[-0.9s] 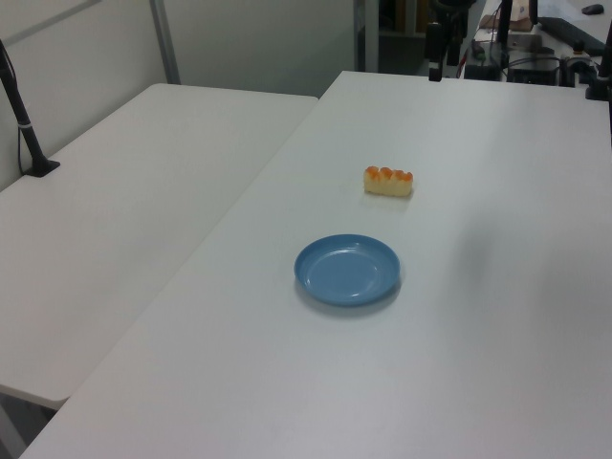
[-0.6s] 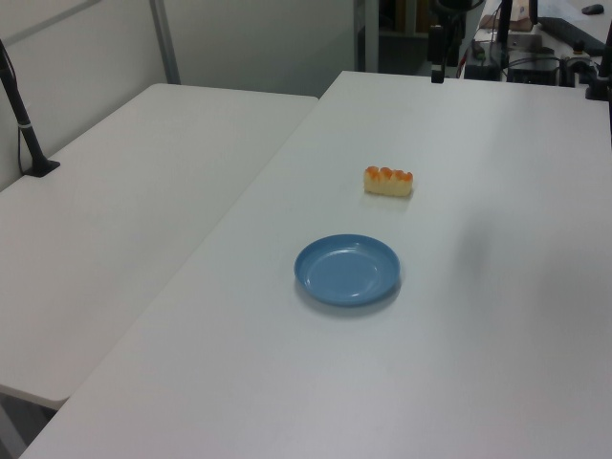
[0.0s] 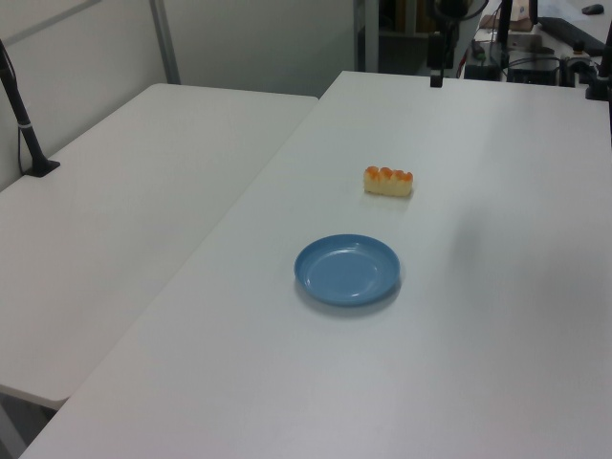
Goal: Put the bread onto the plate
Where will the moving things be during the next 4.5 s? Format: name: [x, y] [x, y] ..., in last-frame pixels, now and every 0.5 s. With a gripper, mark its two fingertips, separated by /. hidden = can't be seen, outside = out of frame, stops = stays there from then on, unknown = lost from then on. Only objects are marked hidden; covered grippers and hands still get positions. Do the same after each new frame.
bread loaf: [388, 182] [388, 182] [388, 182] [388, 182] [372, 180] [351, 215] [351, 264] stops
gripper: [446, 70]/[436, 88] [414, 124]/[404, 144] [400, 156]/[388, 178] [394, 177]/[384, 194] [375, 182]/[370, 190] [354, 217]/[348, 227] [355, 263]/[348, 278] [357, 219]/[341, 248] [395, 120]/[381, 145] [451, 65]/[437, 86]

